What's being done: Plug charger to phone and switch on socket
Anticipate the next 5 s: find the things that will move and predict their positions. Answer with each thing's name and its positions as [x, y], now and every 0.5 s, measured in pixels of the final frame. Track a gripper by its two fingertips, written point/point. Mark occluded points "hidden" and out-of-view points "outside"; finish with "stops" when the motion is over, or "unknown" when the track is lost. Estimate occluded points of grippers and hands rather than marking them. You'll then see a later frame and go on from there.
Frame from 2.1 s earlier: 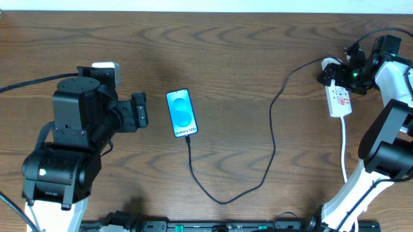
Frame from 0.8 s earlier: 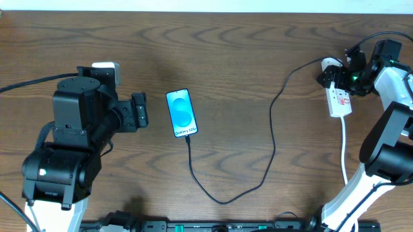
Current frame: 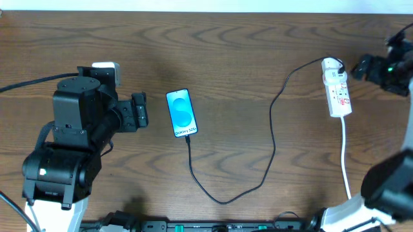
robot's left gripper: [107, 95]/[144, 95] [107, 95]/[144, 95] [107, 95]/[144, 95] [107, 95]/[144, 95] [107, 106]/[142, 106] [110, 113]/[143, 114] [102, 122]/[135, 121] [105, 128]/[136, 126] [103, 134]/[133, 130] [104, 133]/[134, 130] [113, 130]/[144, 132]
robot's right gripper: [354, 71]/[384, 83] [363, 63]/[396, 75] stops

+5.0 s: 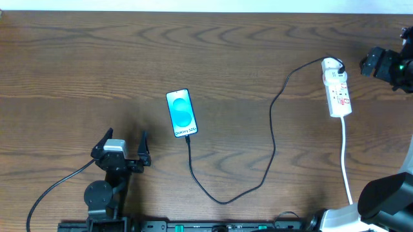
robot's right gripper: [363, 63]/[396, 75] [363, 63]/[396, 76] [363, 63]/[396, 76] [363, 63]/[396, 76] [363, 63]/[396, 76] [364, 62]/[397, 74] [350, 47]/[387, 53] [316, 84]/[353, 84] [293, 120]/[329, 114] [289, 128]/[324, 121] [289, 135]/[324, 130]

